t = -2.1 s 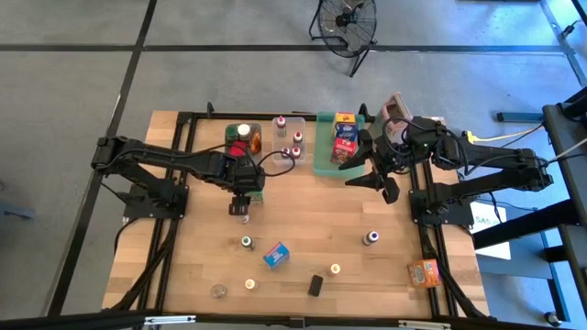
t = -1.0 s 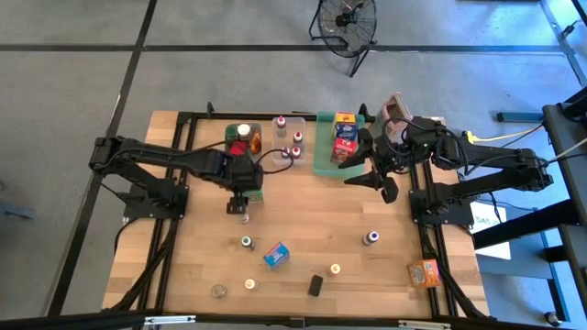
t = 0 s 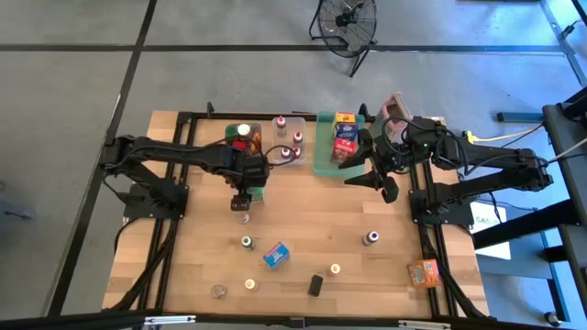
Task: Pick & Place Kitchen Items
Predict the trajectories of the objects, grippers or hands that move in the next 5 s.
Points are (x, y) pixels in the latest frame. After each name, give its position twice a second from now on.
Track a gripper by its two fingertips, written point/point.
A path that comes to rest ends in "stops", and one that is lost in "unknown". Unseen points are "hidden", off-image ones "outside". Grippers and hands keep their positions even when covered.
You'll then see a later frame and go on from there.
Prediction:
light green box: (253, 195) (254, 193) (262, 177) (289, 153) (316, 153) (326, 158) (327, 160) (322, 163) stops
robot's left gripper: (250, 182)/(249, 199) (249, 186)/(248, 195) (256, 166)/(256, 173) (284, 141)/(283, 147) (314, 144)/(312, 150) (323, 150)/(321, 156) (324, 153)/(323, 158) (319, 158)/(318, 163) (321, 160)/(319, 166) stops
robot's right gripper: (343, 182)/(338, 168) (343, 182)/(338, 168) (346, 187)/(339, 173) (381, 208)/(367, 192) (389, 223)/(373, 208) (388, 224)/(372, 209) (383, 222)/(369, 207) stops

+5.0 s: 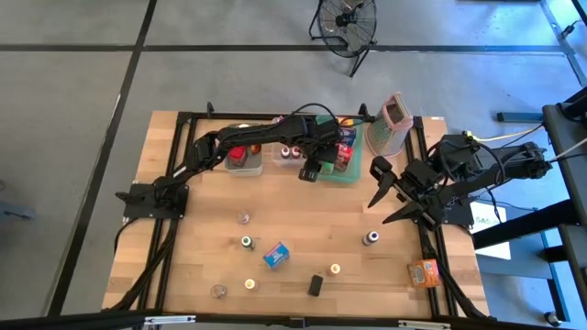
robot's left gripper: (322, 160)/(319, 169) (323, 157)/(320, 170) (325, 153)/(321, 168) (321, 137)/(316, 154) (271, 129)/(275, 149) (237, 133)/(242, 153) (230, 134)/(234, 154) (231, 135)/(235, 155) (231, 135)/(235, 155) (231, 135)/(235, 155) (240, 129)/(245, 149)
robot's right gripper: (382, 223)/(368, 208) (381, 224)/(367, 209) (381, 224)/(367, 209) (381, 224)/(367, 209) (378, 226)/(365, 212) (378, 229)/(365, 216) (378, 229)/(365, 216) (367, 227)/(357, 214) (364, 229)/(354, 216) (359, 229)/(352, 215) (354, 231)/(348, 217)

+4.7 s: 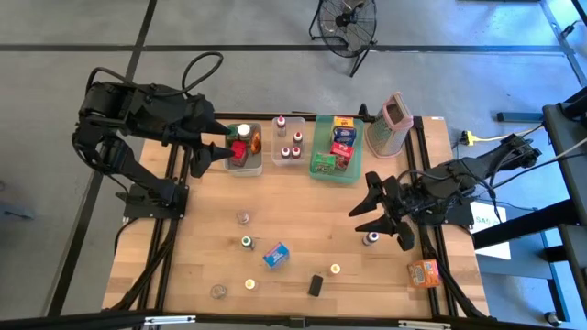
robot's left gripper: (231, 135)/(235, 154) (243, 129)/(247, 150) (258, 147)/(261, 168) (252, 160)/(256, 181) (244, 173)/(243, 196) (236, 196)/(224, 219) (227, 211)/(211, 234) (223, 218)/(206, 241) (220, 223)/(201, 245) (217, 227)/(198, 249) (211, 234)/(190, 256)
robot's right gripper: (355, 231)/(349, 217) (354, 230)/(348, 216) (354, 231)/(348, 218) (368, 245)/(359, 227) (370, 293)/(369, 279) outside outside/(312, 328) (299, 317)/(319, 316) (300, 302)/(320, 302) (300, 296)/(320, 296) (304, 292)/(320, 293)

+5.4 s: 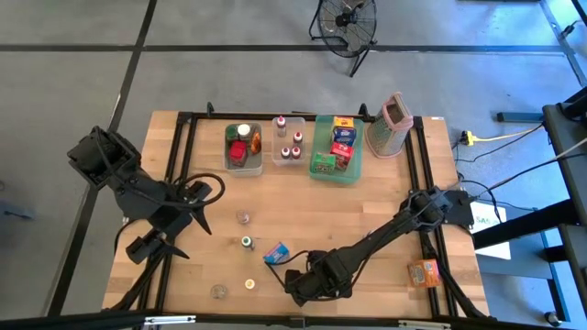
dark green tin: hidden hidden (287, 288) (258, 279) (257, 250) (268, 243) (275, 237) (277, 236) (279, 235) (280, 224) (280, 200)
robot's left gripper: (209, 236)/(189, 258) (208, 237)/(187, 259) (180, 238)/(155, 259) (176, 239)/(151, 262) (207, 229)/(194, 256) (254, 226)/(251, 252) (273, 231)/(271, 255) (276, 229)/(275, 252) (276, 234)/(275, 248) (271, 234)/(270, 246) (276, 201)/(277, 215)
robot's right gripper: (305, 291)/(318, 292) (305, 292)/(314, 292) (292, 294)/(300, 293) (266, 291)/(272, 285) (273, 262)/(273, 251) (289, 249)/(288, 238) (296, 243)/(294, 232) (297, 243)/(295, 232) (299, 242)/(296, 230) (302, 244)/(297, 225) (295, 237)/(290, 216)

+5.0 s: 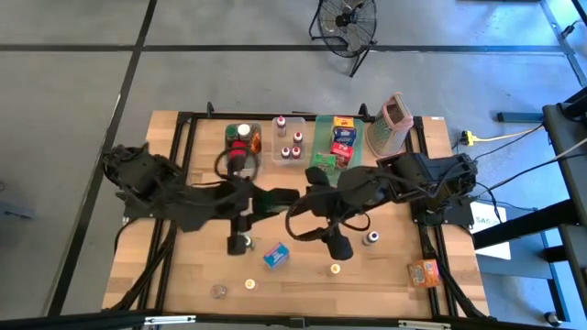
dark green tin: (280, 200) (261, 203) (263, 204) (282, 202) (289, 202) (291, 203) (291, 205) (287, 206) (290, 202) (291, 204) (292, 210)
robot's left gripper: (276, 201)/(277, 215) (268, 202)/(269, 219) (274, 196)/(275, 214) (288, 194)/(290, 212) (296, 195)/(298, 212) (298, 195)/(300, 213) (301, 195)/(302, 212) (292, 189)/(296, 212) (268, 182)/(277, 207) (226, 173)/(240, 197) (243, 210)/(249, 238)
robot's right gripper: (295, 237)/(290, 216) (299, 214)/(294, 186) (299, 217)/(296, 183) (296, 219)/(293, 178) (294, 221)/(290, 181) (293, 220)/(289, 194) (287, 218)/(284, 198) (285, 217)/(282, 200) (287, 210)/(287, 194) (291, 212)/(291, 197) (292, 217)/(292, 203)

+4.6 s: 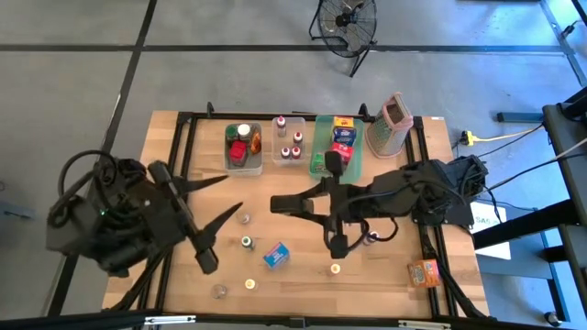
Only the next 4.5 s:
dark green tin: (291, 204) (293, 212) (294, 215) (294, 215) (293, 214) (293, 214) (295, 213) (280, 201) (264, 178) (250, 143)
robot's left gripper: (229, 177)/(242, 201) (248, 214)/(252, 242) (276, 202)/(272, 225) (291, 204)/(287, 226) (290, 204)/(287, 225) (295, 202)/(292, 221) (296, 205)/(294, 217) (281, 198)/(280, 209) (264, 175)/(264, 186) (248, 138)/(249, 148)
robot's right gripper: (291, 213)/(291, 199) (293, 220)/(292, 206) (295, 224)/(294, 210) (298, 225)/(297, 212) (296, 224)/(295, 211) (294, 224)/(293, 211) (296, 227)/(295, 207) (320, 221)/(319, 198) (381, 233)/(369, 206) (398, 175)/(395, 150)

